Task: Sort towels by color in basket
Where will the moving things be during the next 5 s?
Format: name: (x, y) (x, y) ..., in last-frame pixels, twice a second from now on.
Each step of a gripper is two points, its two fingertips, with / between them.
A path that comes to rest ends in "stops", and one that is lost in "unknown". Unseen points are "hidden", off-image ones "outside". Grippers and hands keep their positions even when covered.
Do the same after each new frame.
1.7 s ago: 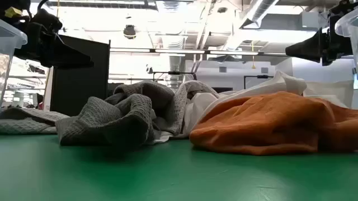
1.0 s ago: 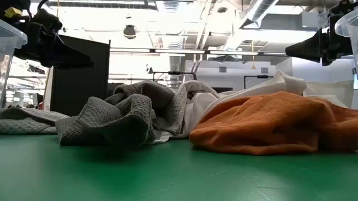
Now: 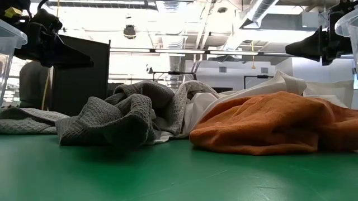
dark gray waffle towel: (119, 116) (119, 116) (119, 116) (119, 116) (119, 116) (121, 115) (134, 102) (150, 79) (131, 64) (134, 62) (129, 61)
robot's left gripper: (93, 63)/(90, 59) (92, 66)/(91, 58) (93, 59)/(93, 51) (115, 53)/(118, 50) (141, 77)/(142, 72) (156, 93)/(156, 86) (162, 38)/(162, 38) outside outside outside outside
robot's right gripper: (286, 48)/(286, 51) (286, 47)/(286, 52) (286, 44)/(285, 49) (284, 31)/(284, 35) (276, 46)/(276, 49) (277, 42)/(276, 46) (277, 43)/(276, 47) (266, 20)/(264, 25) (252, 25)/(253, 32) (215, 30)/(217, 35) (187, 30)/(186, 38)

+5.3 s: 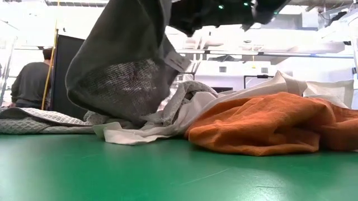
dark gray waffle towel: (126, 60) (150, 46) (174, 31) (200, 20) (209, 12) (244, 17) (261, 7) (303, 4) (331, 18) (335, 46) (334, 46)
robot's left gripper: outside outside outside outside outside outside outside outside outside outside (137, 1)/outside
robot's right gripper: (157, 11)/(157, 19) (137, 7)/(138, 12) outside outside outside outside outside outside outside outside outside

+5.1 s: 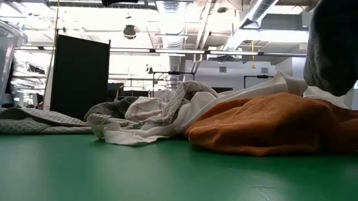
dark gray waffle towel: (333, 46) (332, 46) (332, 47) (332, 47) (334, 44) (338, 32) hidden hidden hidden hidden hidden
robot's left gripper: (138, 1)/outside (136, 5)/outside (135, 7)/outside (132, 11)/outside (132, 11)/outside (132, 11)/outside (132, 12)/outside (131, 12)/outside (131, 14)/(133, 0) stops

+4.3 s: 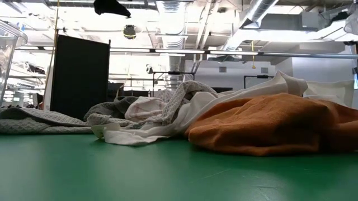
dark gray waffle towel: (116, 110) (116, 110) (116, 110) (116, 110) (116, 110) (116, 110) (116, 110) (116, 111) (133, 97) (149, 83) (157, 73)
white towel with tag: (206, 111) (206, 111) (206, 111) (206, 111) (206, 111) (206, 111) (206, 111) (206, 111) (204, 111) (203, 111) (196, 112)
light gray waffle towel: (182, 104) (182, 104) (182, 104) (182, 104) (182, 104) (182, 104) (182, 104) (182, 104) (182, 102) (181, 101) (185, 93)
white checked towel: (149, 110) (149, 110) (149, 110) (149, 110) (149, 110) (149, 110) (149, 110) (149, 110) (158, 98) (167, 86) (173, 70)
clear plastic bin: (357, 61) (354, 65) (350, 69) (348, 71) stops
robot's left gripper: (130, 15)/(132, 1) (129, 16)/(131, 2) (128, 17)/(130, 4) (128, 18)/(130, 4) (129, 22)/(130, 8) (128, 50)/(129, 42) (118, 84)/(124, 85) (115, 107)/(118, 109) (127, 106)/(128, 107) (151, 55)/(151, 55) (168, 7)/(168, 7)
robot's right gripper: outside outside outside outside outside (258, 11)/(260, 12) (230, 40)/(233, 40) (221, 27)/(226, 30) (223, 20)/(226, 23) (223, 22)/(226, 27) (215, 18)/(222, 23)

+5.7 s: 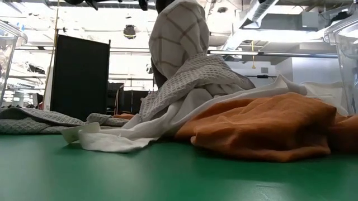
dark gray waffle towel: (168, 59) (168, 56) (175, 56) (179, 51) (177, 42) (177, 45) (178, 47) (168, 46) (168, 47) (206, 47) (255, 28)
orange towel: (271, 127) (266, 127) (264, 127) (262, 127) (237, 126) (192, 127) (182, 127) stops
white towel with tag: (186, 114) (178, 115) (176, 116) (177, 114) (169, 96) (140, 98) (125, 107) (120, 113) stops
light gray waffle towel: (191, 83) (194, 77) (194, 83) (204, 72) (237, 54) (267, 100) (273, 113) stops
white checked towel: (182, 47) (182, 47) (187, 55) (201, 44) (221, 44) (233, 83) (235, 92) stops
robot's right gripper: outside outside/(217, 10) outside/(228, 2) outside outside outside outside/(188, 2) (152, 9)/(162, 14) (170, 12)/(170, 12) outside outside

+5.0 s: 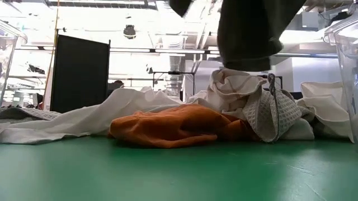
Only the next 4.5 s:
dark gray waffle towel: (255, 28) (322, 3) (326, 21) (328, 30) (326, 30) (326, 38) (324, 47) (326, 51) stops
robot's left gripper: outside outside outside outside outside outside (155, 1)/outside (154, 2)/outside stops

